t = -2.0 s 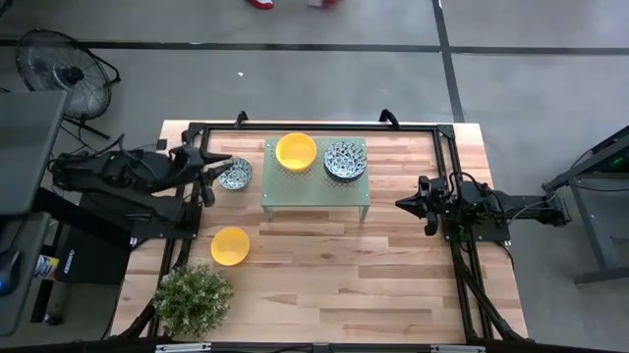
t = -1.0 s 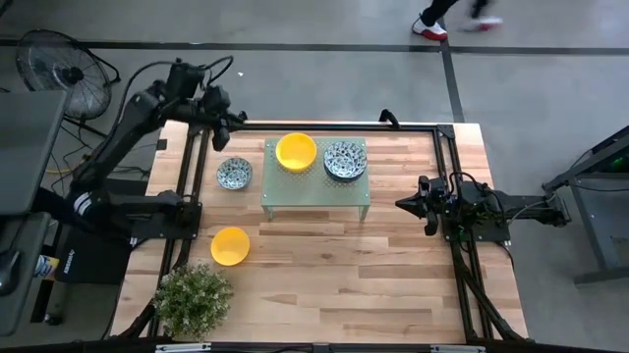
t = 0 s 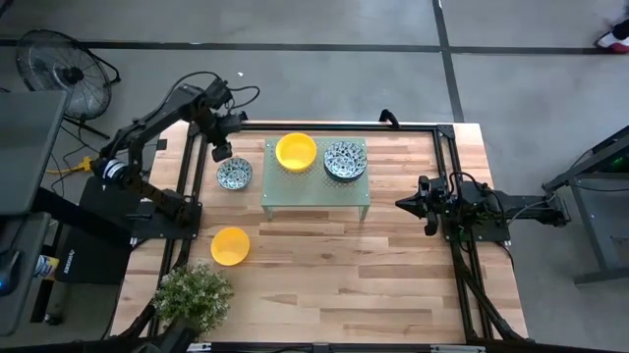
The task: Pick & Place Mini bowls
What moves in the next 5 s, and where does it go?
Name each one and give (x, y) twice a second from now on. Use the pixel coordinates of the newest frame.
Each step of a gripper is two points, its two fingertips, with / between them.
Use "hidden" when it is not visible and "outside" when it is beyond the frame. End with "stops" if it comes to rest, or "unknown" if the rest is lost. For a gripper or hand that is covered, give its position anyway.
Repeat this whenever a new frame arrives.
teal patterned mini bowl: (234, 174) (234, 174) (234, 174) (234, 174) (235, 175) (236, 176) (236, 176) (237, 176) (238, 181) (241, 176) (236, 161)
robot's left gripper: (227, 147)/(230, 156) (224, 152)/(228, 159) (226, 156)/(230, 164) (227, 160)/(230, 165) (230, 162)/(232, 164) (231, 161)/(233, 165) (233, 162)/(235, 166) (233, 162)/(236, 166) (233, 174)/(233, 175) (236, 167)/(236, 167) (231, 151)/(231, 151)

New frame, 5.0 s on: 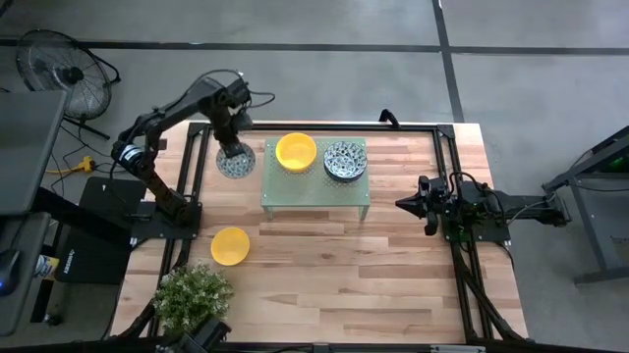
teal patterned mini bowl: (236, 161) (246, 145) (260, 131) (287, 123) (308, 114) (325, 113) (338, 111) (343, 111) stops
robot's left gripper: (231, 151)/(231, 151) (239, 124)/(239, 124) (255, 119)/(255, 119) (286, 104)/(286, 105) (306, 95)/(306, 96) (326, 92)/(326, 92) (339, 89)/(339, 90) (346, 91)/(346, 91) (349, 95)/(349, 95) stops
robot's right gripper: (396, 203)/(396, 203) (396, 203)/(396, 203) (396, 203)/(396, 203) (397, 194)/(397, 194) (405, 184)/(405, 184) (369, 164)/(372, 156) (347, 130)/(358, 116) (350, 123)/(361, 110) (357, 120)/(366, 109) (359, 118)/(362, 115) (362, 121)/(362, 120)

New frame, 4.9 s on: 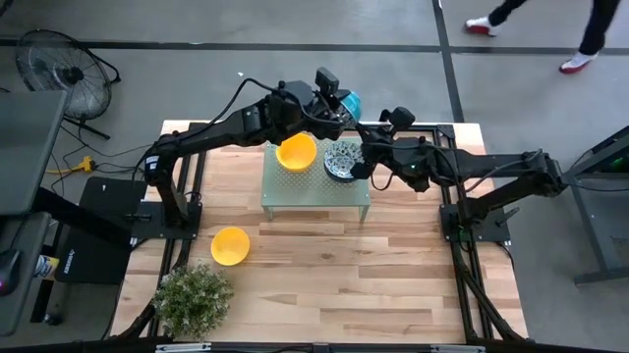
teal patterned mini bowl: (343, 110) (353, 112) (362, 117) (371, 116) (375, 113) (374, 107) (373, 107) (372, 120) (358, 129) (332, 139) (342, 151)
robot's left gripper: (351, 97)/(351, 98) (354, 93)/(354, 93) (352, 93)/(353, 94) (362, 91)/(362, 92) (367, 92)/(368, 92) (371, 92)/(371, 92) (371, 92)/(371, 93) (370, 95)/(370, 95) (358, 107)/(358, 107) (331, 123)/(331, 123) (339, 144)/(339, 144)
robot's right gripper: (360, 119)/(361, 118) (386, 122)/(390, 117) (386, 143)/(391, 136) (385, 134)/(391, 127) (390, 119)/(396, 113) (385, 114)/(391, 107) (386, 111)/(389, 107) (389, 113)/(389, 113) (404, 138)/(408, 131) (406, 150)/(410, 144) (416, 148)/(421, 143)

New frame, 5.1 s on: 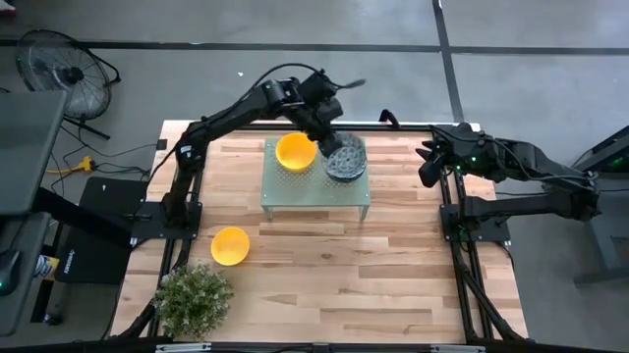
robot's left gripper: (338, 146)/(338, 147) (337, 141)/(338, 141) (332, 138)/(333, 139) (332, 144)/(333, 144) (335, 149)/(336, 149) (337, 147)/(340, 150) (339, 148)/(341, 152) (344, 143)/(349, 152) (344, 140)/(350, 151) (342, 140)/(350, 150) (346, 137)/(355, 145)

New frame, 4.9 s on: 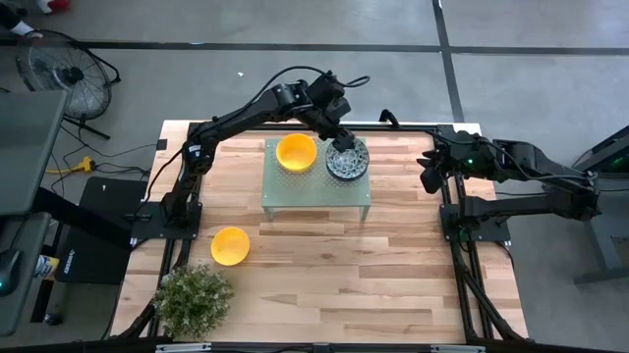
robot's left gripper: (344, 139)/(353, 147) (345, 129)/(353, 138) (350, 125)/(354, 139) (328, 116)/(329, 133) (306, 128)/(305, 146) (275, 134)/(275, 153) (243, 174)/(246, 190) (231, 216)/(235, 230) (228, 222)/(231, 236) (229, 227)/(231, 233) (230, 229)/(230, 229)
robot's right gripper: (416, 159)/(421, 154) (417, 159)/(421, 154) (409, 161)/(413, 155) (402, 163)/(405, 157) (400, 164)/(402, 158) (402, 167)/(404, 161) (405, 169)/(407, 164) stops

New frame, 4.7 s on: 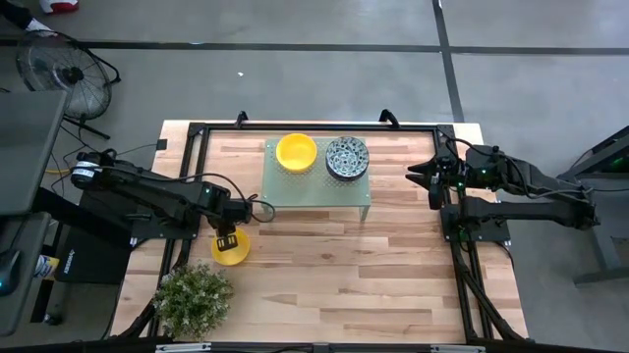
yellow mini bowl: (230, 246) (238, 236) (247, 226) (255, 216) (271, 172) (291, 145) (291, 148) (291, 152) (293, 158) (300, 161) (299, 161)
yellow mini bowl: (296, 152) (296, 152) (296, 152) (296, 152) (296, 152) (296, 152) (294, 153) (293, 156) (294, 161) (300, 164) (299, 164)
robot's left gripper: (230, 228)/(230, 231) (230, 232)/(230, 232) (231, 228)/(231, 228) (245, 203)/(245, 203) (260, 160)/(260, 160) (280, 133)/(280, 133) (281, 135)/(281, 135) (275, 140)/(275, 140) (283, 148)/(283, 148) (293, 149)/(293, 149) (291, 145)/(294, 150)

